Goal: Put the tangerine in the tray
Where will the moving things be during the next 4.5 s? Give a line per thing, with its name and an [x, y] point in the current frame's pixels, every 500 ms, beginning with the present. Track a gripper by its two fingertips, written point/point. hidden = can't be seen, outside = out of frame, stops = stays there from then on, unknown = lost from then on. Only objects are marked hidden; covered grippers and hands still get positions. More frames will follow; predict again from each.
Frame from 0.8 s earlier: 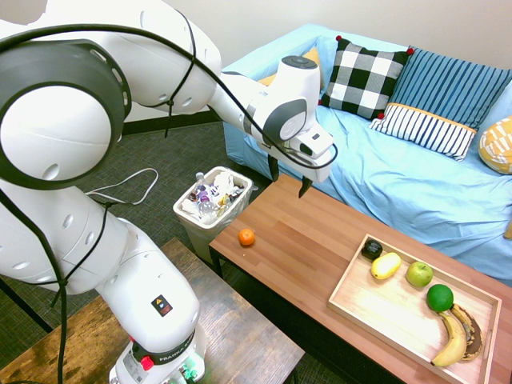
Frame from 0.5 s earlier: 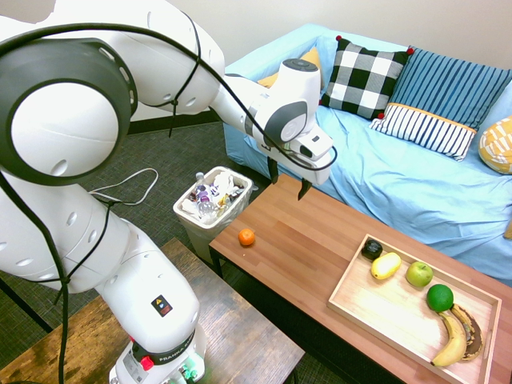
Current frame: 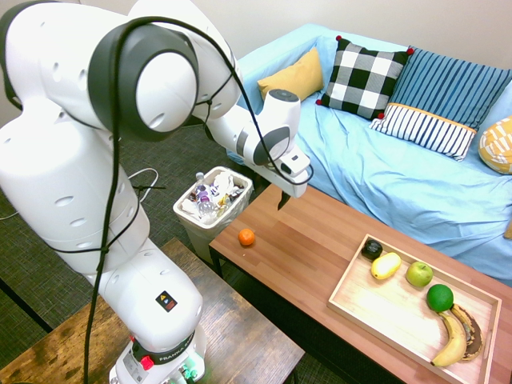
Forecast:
orange tangerine: [246, 237] [246, 237] [246, 237] [246, 237] [268, 239] [320, 245] [373, 251] [410, 278] [403, 302] [394, 306]
gripper: [280, 209]/[260, 195] [261, 230]/[243, 216] [256, 243]/[239, 230] [256, 244]/[239, 232] [253, 242]/[243, 235] [287, 224]/[278, 217] [375, 240]/[366, 229] [424, 298]/[416, 285] [404, 312]/[397, 299] [397, 316]/[390, 304]

